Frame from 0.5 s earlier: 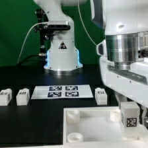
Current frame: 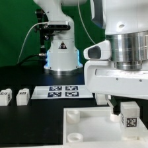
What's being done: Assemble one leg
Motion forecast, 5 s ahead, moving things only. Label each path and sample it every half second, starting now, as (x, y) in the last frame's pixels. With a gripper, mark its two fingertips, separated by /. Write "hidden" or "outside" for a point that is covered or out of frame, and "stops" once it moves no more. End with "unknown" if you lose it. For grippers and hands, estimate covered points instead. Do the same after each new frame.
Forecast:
gripper: (120, 114)/outside (119, 118)/(146, 116) (123, 117)/(139, 118) (124, 115)/(133, 120) (128, 115)/(134, 121) (119, 115)/outside (112, 120)/(145, 118) (121, 119)/(137, 119) (122, 117)/(133, 121) (125, 116)/(127, 122) (122, 116)/(134, 127)

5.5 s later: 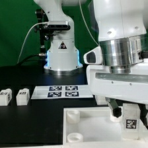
white square tabletop: (105, 126) (105, 126) (104, 126) (104, 126) (105, 126) (105, 126) (105, 126) (105, 126) (105, 126) (104, 125) (102, 121)
gripper: (119, 116)/(146, 122) (111, 120)/(144, 119) (119, 120)/(134, 120) (121, 117)/(133, 122) (126, 115)/(127, 123) (126, 112)/(128, 126) (121, 113)/(143, 125) (115, 118)/(147, 122) (122, 119)/(137, 121) (124, 115)/(131, 122) (127, 115)/(124, 122)

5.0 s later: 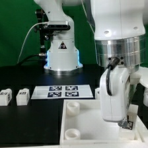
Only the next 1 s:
white square tabletop: (102, 121) (102, 126) (102, 125)
gripper: (127, 115)/(124, 122) (130, 112)/(128, 126) (144, 90)/(145, 103)

